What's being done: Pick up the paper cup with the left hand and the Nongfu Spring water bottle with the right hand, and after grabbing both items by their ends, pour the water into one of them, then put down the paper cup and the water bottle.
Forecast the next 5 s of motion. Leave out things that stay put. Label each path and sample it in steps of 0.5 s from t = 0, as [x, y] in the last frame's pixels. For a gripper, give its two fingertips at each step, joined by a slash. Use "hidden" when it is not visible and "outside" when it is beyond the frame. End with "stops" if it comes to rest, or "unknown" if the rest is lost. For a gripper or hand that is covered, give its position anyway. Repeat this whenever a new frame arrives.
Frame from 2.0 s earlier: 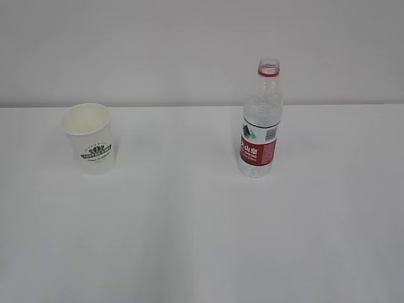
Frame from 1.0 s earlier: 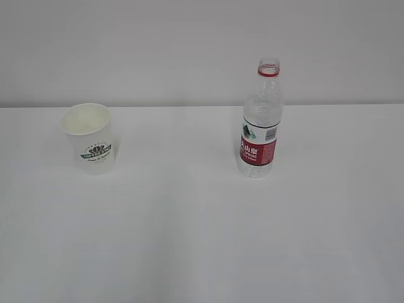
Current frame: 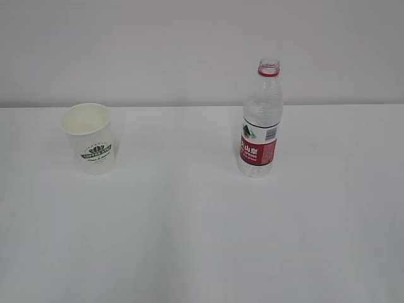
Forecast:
robot's right gripper: outside outside outside outside outside outside outside outside [382, 71]/outside [373, 124]/outside [371, 184]/outside

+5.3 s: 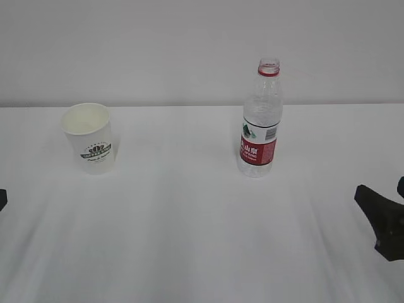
robot's left gripper: outside/[2, 195] outside/[16, 209] outside/[23, 219] outside/[28, 220] [9, 215]/[34, 223] [20, 198]/[45, 207] [15, 196]/[51, 207] stops
robot's right gripper: [362, 199]/[398, 189] [349, 232]/[382, 223] [347, 226]/[380, 217] [344, 228]/[376, 218] [335, 234]/[365, 221] [310, 221]/[336, 199] [306, 218]/[338, 195] [303, 203]/[335, 184] [284, 188]/[312, 168] [274, 175]/[300, 156] [265, 172]/[291, 154]

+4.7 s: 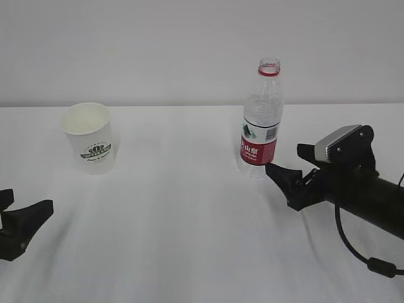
clear water bottle with red label: [261, 121] [261, 121] [261, 121] [258, 121] [260, 119] [258, 118] [255, 117] [252, 119] [259, 120] [273, 120] [287, 120]
robot's right gripper: [270, 173]/[296, 155] [262, 165]/[287, 147] [254, 151]/[279, 134] [245, 146]/[269, 128] [240, 140]/[264, 123] [239, 148]/[259, 134] [235, 147]/[253, 132] [235, 147]/[250, 134] [238, 150]/[253, 137] [249, 154]/[265, 140] [266, 159]/[284, 143]

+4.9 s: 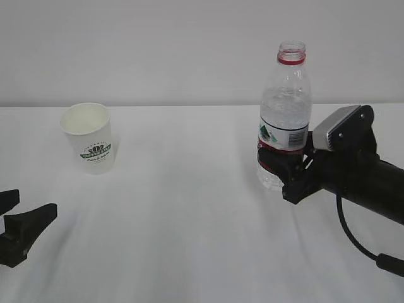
white paper cup: [90, 138] [90, 138] [90, 138] [90, 138] [90, 138] [90, 138] [90, 137] [98, 131] [102, 129] [104, 126] [105, 124]
clear water bottle with red label: [285, 120] [298, 122] [303, 123] [303, 123] stops
robot's left gripper: [22, 199]/[53, 210] [23, 199]/[53, 210] [25, 174]/[61, 186] [40, 160]/[74, 170] [54, 157]/[86, 166] [62, 154]/[93, 162] [74, 152]/[102, 161] [83, 135]/[110, 146] [96, 134]/[122, 145] [99, 149]/[124, 159] [103, 126]/[129, 137]
robot's right gripper: [263, 157]/[281, 141] [276, 165]/[295, 148] [276, 164]/[296, 148] stops

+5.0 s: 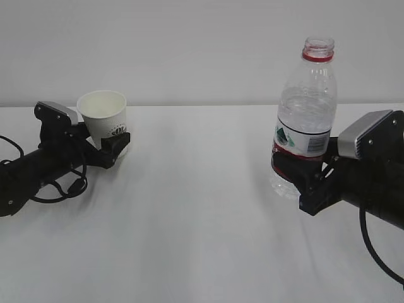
white paper cup: [105, 124] [102, 125] [100, 127] [83, 128] [80, 142] [108, 160] [140, 177] [172, 194] [187, 189] [205, 197] [211, 200]
clear water bottle with red label: [306, 121] [306, 121] [306, 121] [306, 121] [301, 125] [298, 128] [295, 130] [293, 133] [292, 133] [292, 134] [289, 130]
robot's left gripper: [103, 126]/[129, 137] [105, 126]/[127, 135] [102, 129]/[123, 138] [85, 132]/[109, 142] [84, 146]/[107, 163] [110, 165]/[127, 189] [153, 190]/[167, 223] [182, 201]/[197, 239] [191, 192]/[207, 229] [207, 198]/[223, 238] [214, 203]/[231, 245]
robot's right gripper: [278, 162]/[298, 146] [278, 162]/[298, 146] [278, 161]/[299, 146] [278, 161]/[299, 146] [276, 164]/[295, 148] [270, 172]/[288, 153] [269, 174]/[286, 155] stops

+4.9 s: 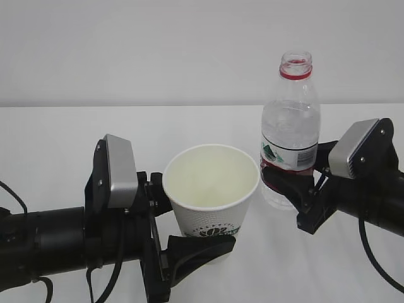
white paper cup: [211, 199] [212, 204] [211, 200] [219, 188] [223, 175] [210, 157] [209, 156] [210, 160] [210, 160] [210, 163] [212, 166]
clear water bottle with red label: [290, 134] [285, 114] [282, 71] [279, 61] [277, 54] [277, 56] [278, 57] [278, 55] [279, 55] [279, 62] [278, 68]
robot's left gripper: [213, 201]/[230, 243] [215, 206]/[231, 250] [214, 203]/[231, 245] [227, 181]/[245, 222] [227, 180]/[245, 221] [215, 161]/[236, 194] [211, 159]/[232, 192] [214, 164]/[234, 198] [214, 164]/[234, 198] [213, 166]/[233, 200] [215, 170]/[234, 205]
robot's right gripper: [268, 176]/[285, 155] [263, 159]/[280, 135] [263, 119]/[280, 91] [267, 94]/[284, 63] [270, 93]/[284, 59] [276, 94]/[288, 60] [279, 93]/[290, 58] [282, 85]/[293, 50] [286, 79]/[297, 44] stops

